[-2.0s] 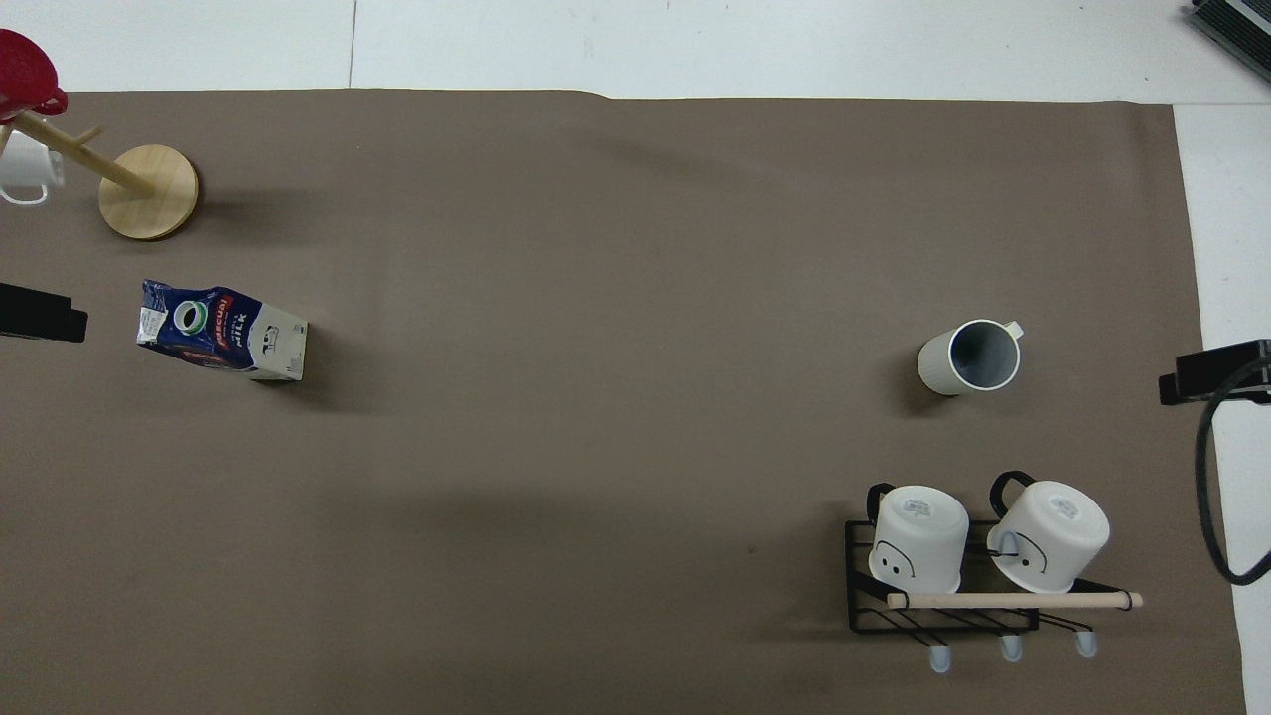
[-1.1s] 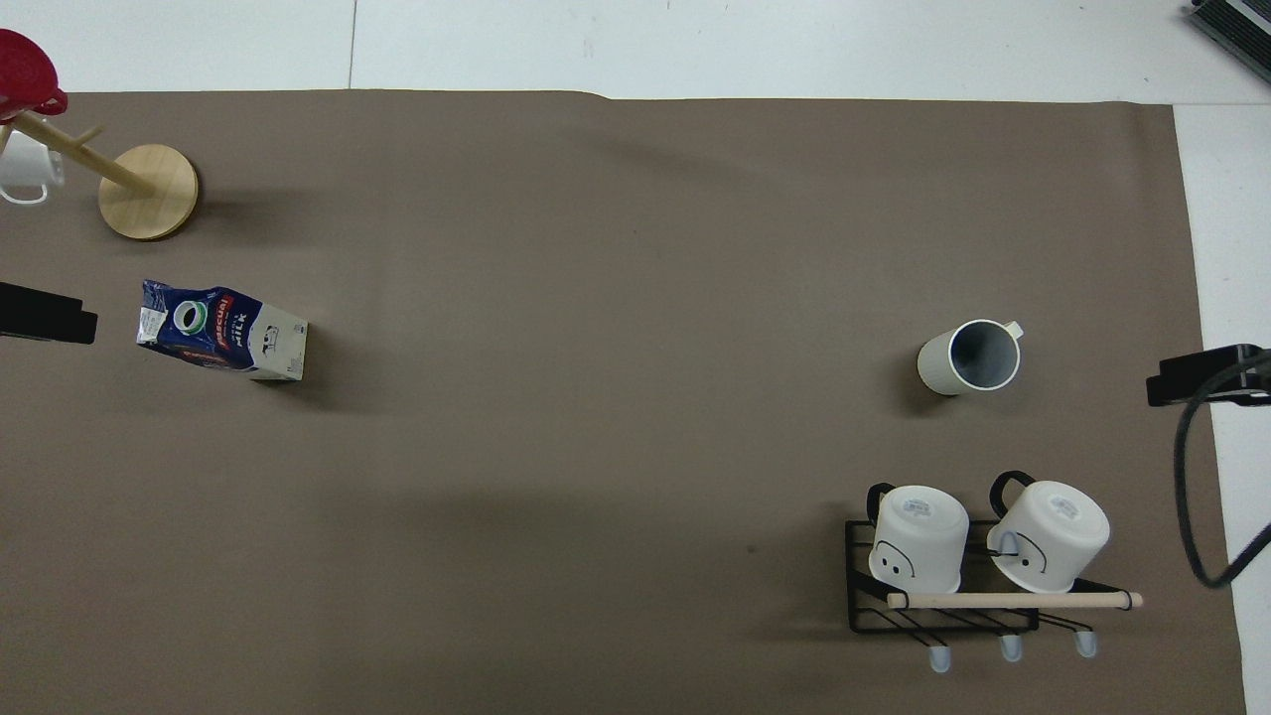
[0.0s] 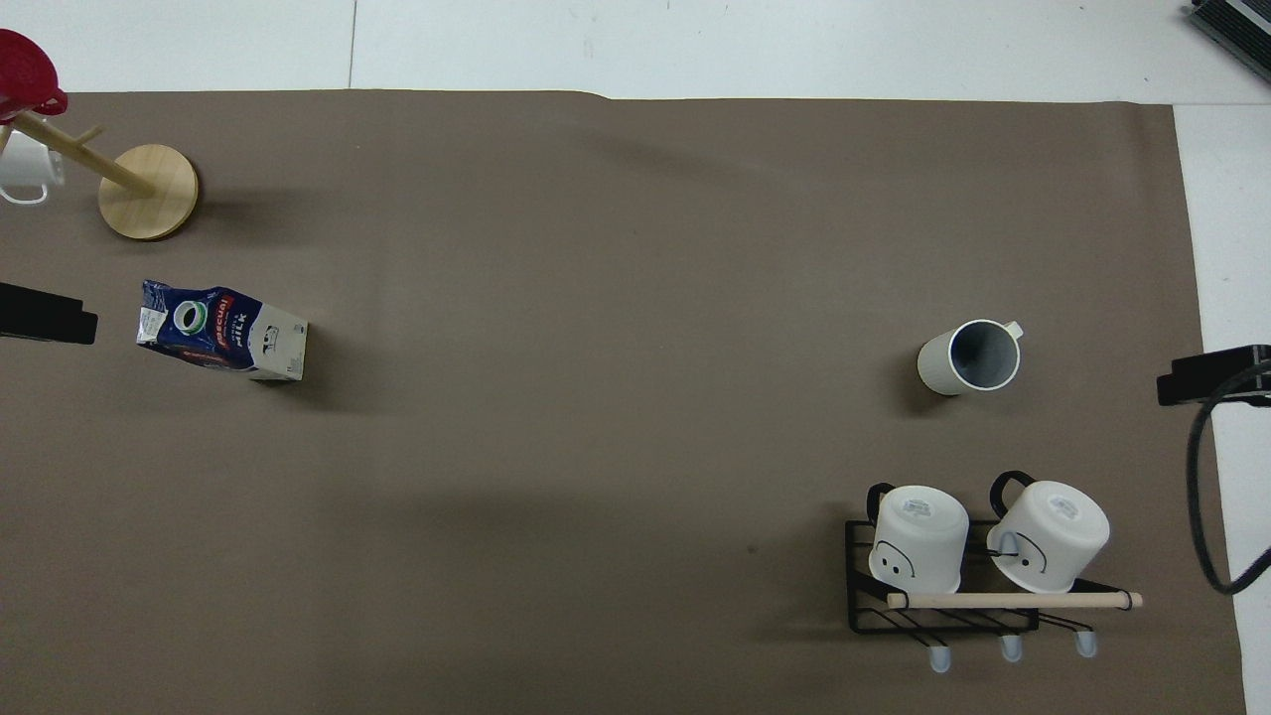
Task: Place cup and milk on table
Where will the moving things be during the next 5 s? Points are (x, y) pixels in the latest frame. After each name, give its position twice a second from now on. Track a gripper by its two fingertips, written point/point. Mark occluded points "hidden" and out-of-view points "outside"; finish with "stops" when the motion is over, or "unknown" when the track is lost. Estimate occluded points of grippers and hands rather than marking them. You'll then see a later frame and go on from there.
white cup with grey inside: (969, 357) (969, 357) (969, 357) (969, 357) (969, 357) (969, 357) (969, 357) (972, 359) (971, 360) (938, 355) (853, 369)
robot's right gripper: outside/(1169, 390) (1243, 377)/(1130, 366) (1128, 367)/(1031, 356) (1049, 359)/(967, 349) (1012, 360)/(935, 351) (984, 362)/(909, 353) (978, 369)/(906, 360) (951, 368)/(929, 365) (941, 360)/(938, 359) (914, 351)/(911, 351) (830, 365)/(827, 365)

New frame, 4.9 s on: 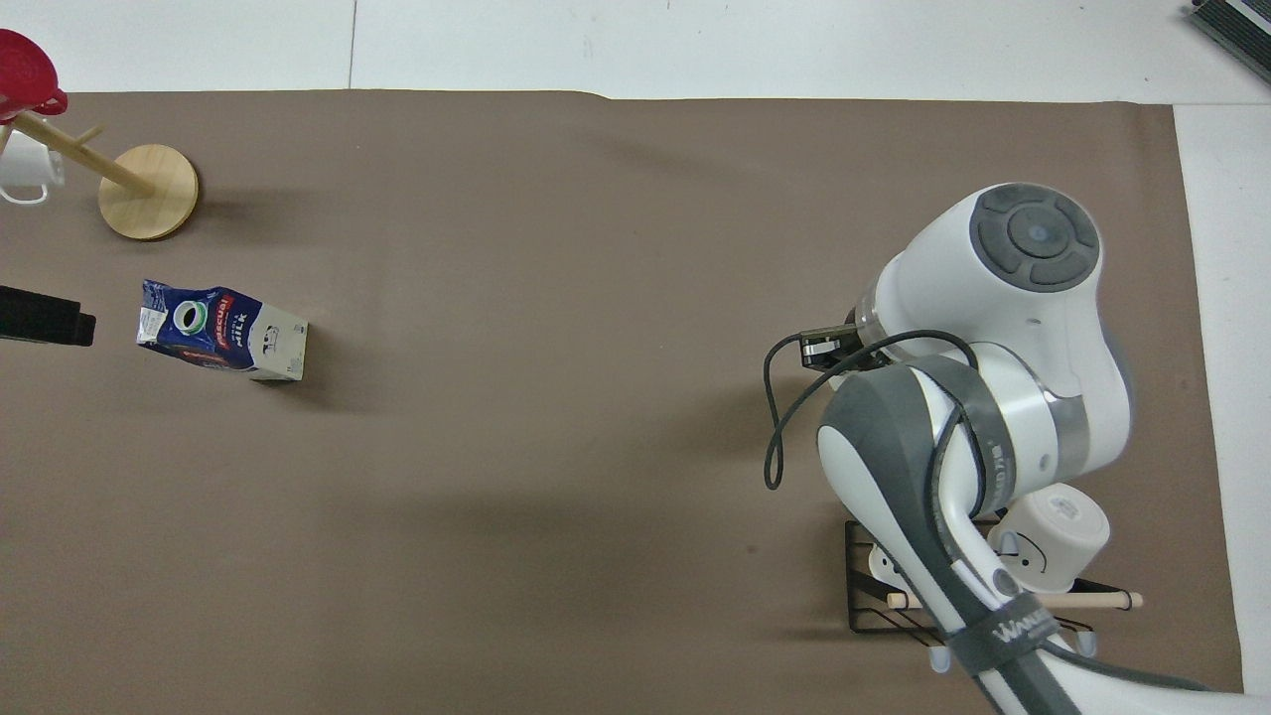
white cup with grey inside: (868, 365) (769, 387) hidden hidden hidden hidden hidden hidden (659, 409) stops
robot's right gripper: (846, 363)/(843, 363) (739, 379)/(736, 380) (655, 404)/(652, 404) (632, 412)/(629, 412) (629, 412)/(626, 413) (630, 413)/(627, 414) (647, 415)/(611, 418) (662, 405)/(586, 413) (726, 389)/(641, 392) (852, 358)/(761, 357) (1016, 381)/(917, 375)

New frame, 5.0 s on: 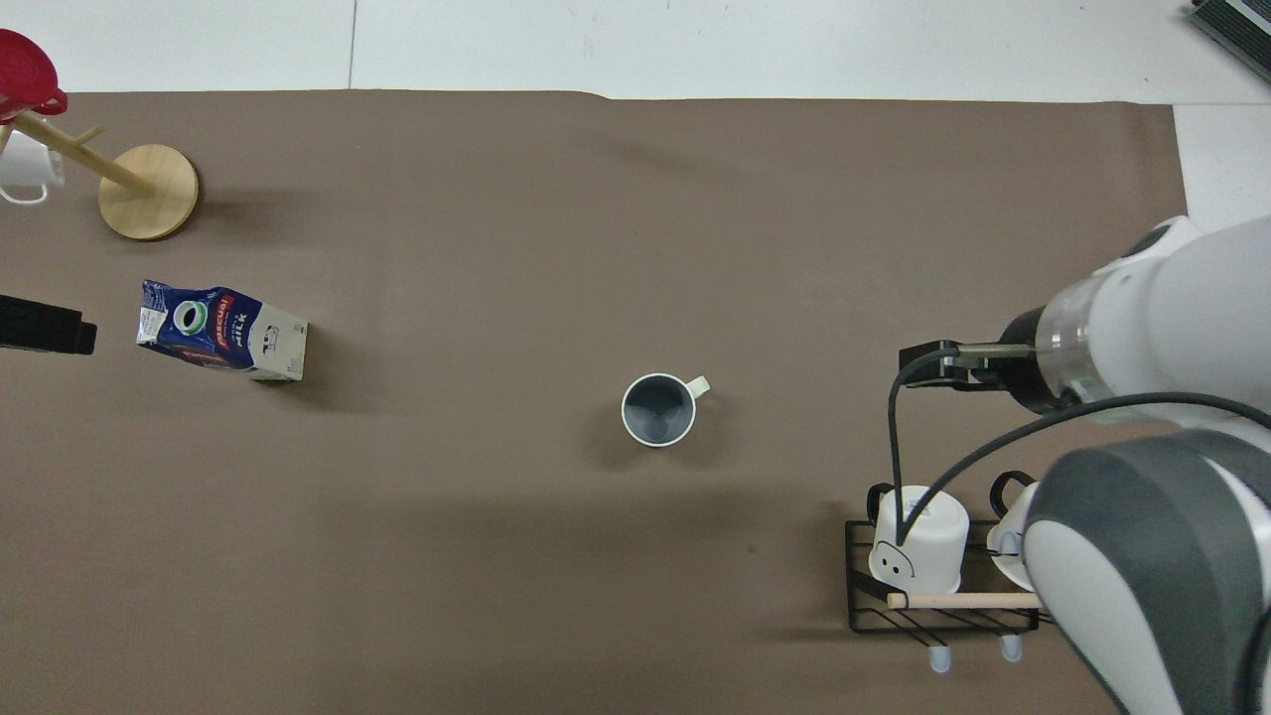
blue and white milk carton: (222, 332) (222, 332) (222, 332) (222, 332) (222, 332) (222, 332) (240, 324) (339, 326) (499, 368) (559, 386) (568, 386)
robot's left gripper: (77, 335)/outside (77, 335)/outside (98, 329)/outside (183, 283)/(85, 276) (204, 286)/(115, 281) (243, 315)/(161, 310) (228, 314)/(184, 310) (359, 306)/(320, 304) (528, 359)/(490, 359) (564, 378)/(525, 376) (577, 366)/(493, 364)
robot's right gripper: (1015, 380)/(916, 375) (1131, 374)/(1029, 367) (1228, 381)/(1122, 369) (1239, 372)/(1124, 365) (1231, 360)/(1118, 353) (1236, 357)/(1122, 350) (1245, 356)/(1130, 348) (1228, 355)/(1112, 349) (1241, 355)/(1126, 348) stops

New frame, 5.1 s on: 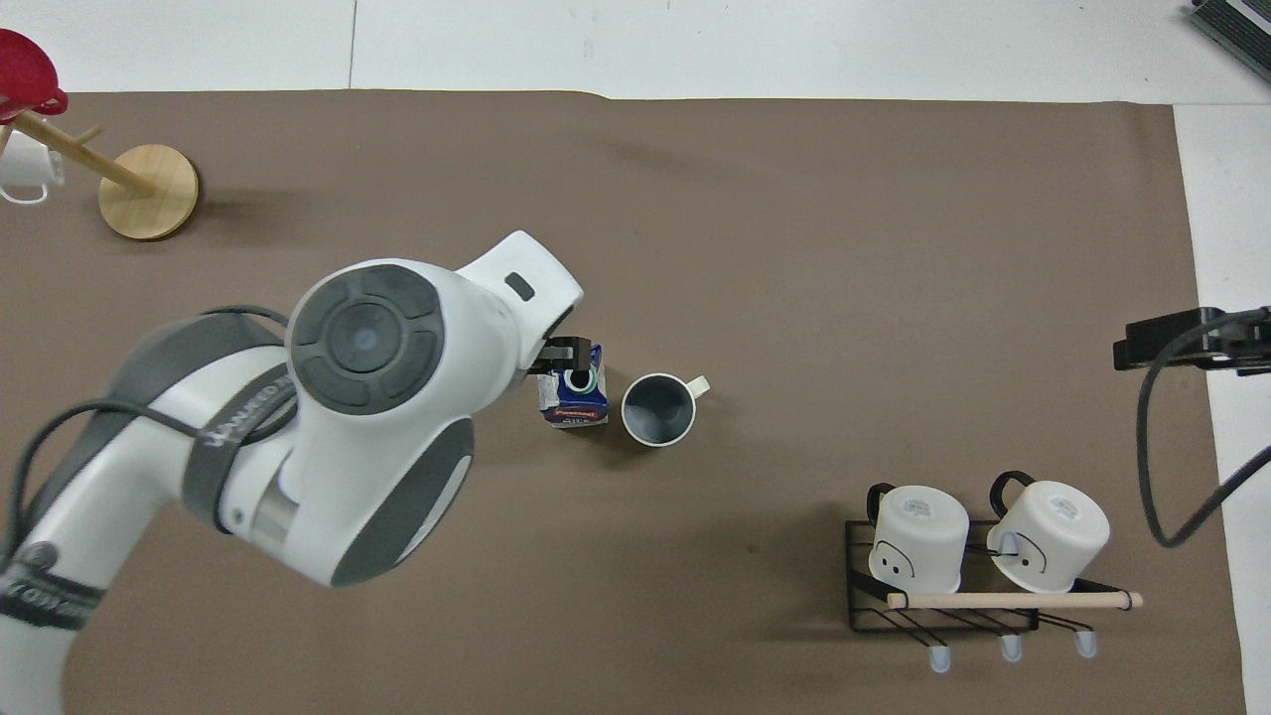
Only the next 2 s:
robot's left gripper: (558, 352)/(470, 352) (338, 331)/(234, 327) (141, 321)/(16, 313) (126, 298)/outside (124, 304)/outside

